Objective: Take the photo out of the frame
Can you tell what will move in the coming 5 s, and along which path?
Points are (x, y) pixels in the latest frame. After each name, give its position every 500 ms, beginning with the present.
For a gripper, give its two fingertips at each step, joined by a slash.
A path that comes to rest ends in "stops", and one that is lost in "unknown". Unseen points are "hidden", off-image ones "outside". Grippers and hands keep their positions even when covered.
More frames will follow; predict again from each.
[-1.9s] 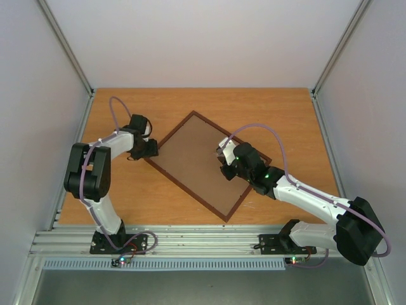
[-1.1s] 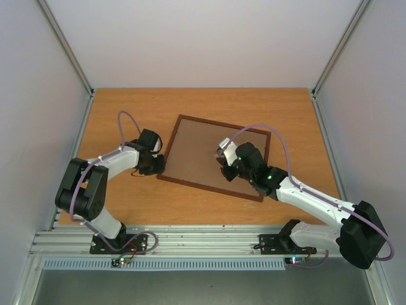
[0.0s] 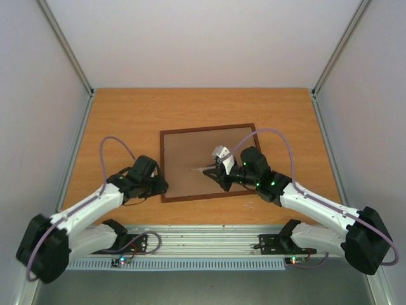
clear-handled screwdriver: (204, 168) (197, 167) (188, 166) (184, 168) (181, 170) (177, 173) (176, 173) (176, 174) (175, 174) (174, 174) hidden
robot's left gripper: (160, 187)/(169, 185) (158, 170)/(170, 164) (168, 163)/(172, 157) (171, 158)/(172, 156) (167, 158)/(167, 158) (164, 161)/(164, 161) (164, 161)/(164, 161) (164, 163)/(164, 163) (164, 165)/(164, 165) (158, 172)/(160, 168) (144, 173)/(155, 167)
robot's right gripper: (204, 173)/(205, 170) (196, 172)/(197, 168) (188, 170)/(189, 167) (183, 171)/(184, 168) (184, 178)/(186, 168) (180, 179)/(181, 168) (183, 184)/(184, 175) (181, 181)/(181, 175) (181, 182)/(181, 178) (186, 181)/(185, 178) (194, 181)/(193, 178)

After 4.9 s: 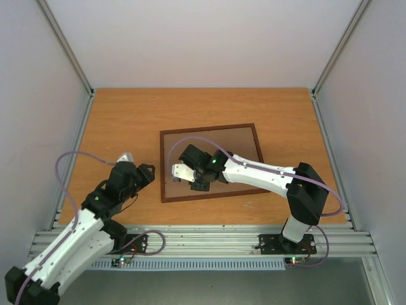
brown wooden picture frame: (211, 161) (213, 161) (214, 161) (219, 164) (223, 169) stops
robot's left gripper: (145, 173)/(154, 167) (152, 172)/(164, 166) (162, 171)/(168, 169) (173, 175)/(175, 174) (173, 176)/(178, 175) (171, 180)/(176, 178) (173, 182)/(176, 181) stops
robot's right gripper: (193, 181)/(192, 178) (195, 180)/(194, 177) (195, 181)/(193, 178) (198, 182)/(197, 180) (203, 187)/(201, 185) (202, 189)/(201, 186) stops

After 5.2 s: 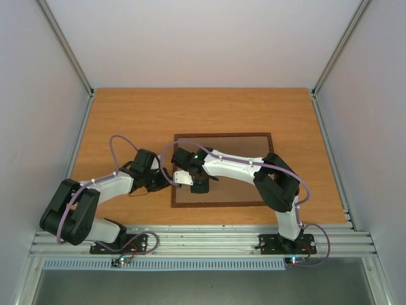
clear-handled screwdriver: hidden hidden hidden hidden (196, 184) (196, 185) (196, 187) (195, 188) (193, 186) (191, 184) (185, 182)
robot's right gripper: (198, 188)/(197, 186) (193, 187)/(192, 184) (176, 185)/(175, 182) (188, 185)/(187, 182) (200, 186)/(200, 183) (198, 187)/(198, 184) (200, 191)/(199, 188) (198, 191)/(198, 188) (197, 190)/(196, 187) (193, 186)/(192, 183) (183, 183)/(183, 180)

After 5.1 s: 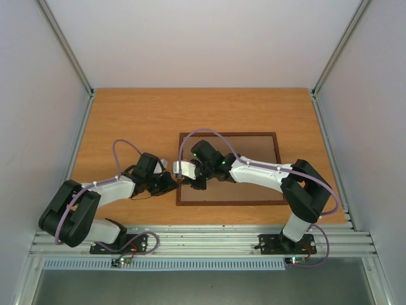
brown wooden picture frame: (230, 168) (230, 168) (230, 168) (230, 168) (230, 168) (229, 168) (228, 169) (228, 169) (228, 173) (227, 182) (226, 188)
clear-handled screwdriver: (185, 182) hidden hidden hidden hidden hidden hidden hidden hidden hidden (201, 170)
robot's left gripper: (179, 186)/(180, 185) (178, 186)/(180, 186) (168, 181)/(179, 179) (171, 180)/(185, 182) (176, 182)/(185, 184) (179, 184)/(183, 185) (175, 183)/(185, 184) (175, 172)/(184, 172) (179, 172)/(182, 172) (176, 188)/(178, 188) (171, 182)/(182, 181)
robot's right gripper: (181, 183)/(180, 180) (177, 183)/(176, 180) (197, 184)/(196, 181) (208, 177)/(208, 173) (209, 174)/(210, 171) (209, 174)/(210, 171) (209, 174)/(210, 171) (209, 173)/(209, 170) (208, 174)/(209, 171) (204, 176)/(205, 173) (195, 175)/(196, 172)

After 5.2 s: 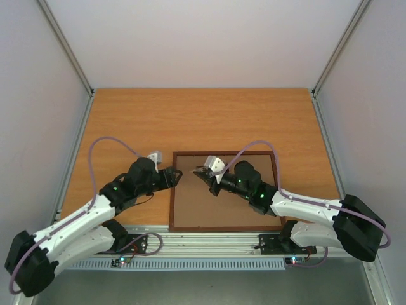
clear-handled screwdriver: (201, 170) (194, 167) (191, 167) (191, 167) (191, 168) (189, 168) (188, 167) (186, 166) stops
robot's left gripper: (170, 175)/(183, 172) (178, 167)/(181, 157) (185, 161)/(184, 154) (183, 154)/(183, 153) (182, 152)/(182, 152) (184, 150)/(184, 150) (183, 149)/(183, 149) (182, 151)/(183, 150) (180, 152)/(181, 152) stops
robot's right gripper: (194, 173)/(195, 170) (189, 170)/(190, 166) (185, 168)/(187, 165) (187, 168)/(189, 165) (193, 176)/(197, 166) (197, 178)/(200, 170) (191, 176)/(193, 169) (187, 171)/(189, 166) (187, 172)/(188, 169) stops

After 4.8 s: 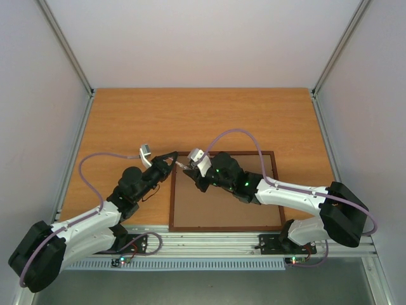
clear-handled screwdriver: (181, 165) (187, 165) (189, 166) (190, 167) (190, 171) (191, 172) (191, 172) (190, 170) (187, 168) (183, 164) (180, 161)
robot's left gripper: (178, 152)/(178, 152) (174, 157)/(176, 154) (157, 159)/(164, 156) (163, 170)/(170, 166) (170, 170)/(174, 167) (174, 169)/(176, 168) (174, 168)/(176, 167) (174, 167)/(175, 167) stops
robot's right gripper: (185, 171)/(186, 167) (189, 170)/(190, 167) (197, 166)/(198, 164) (197, 171)/(197, 169) (198, 174)/(197, 171) (197, 175)/(197, 172) (197, 174)/(196, 172) (195, 173)/(195, 171) (194, 171)/(193, 169) (182, 164)/(182, 161) (178, 165)/(178, 163)

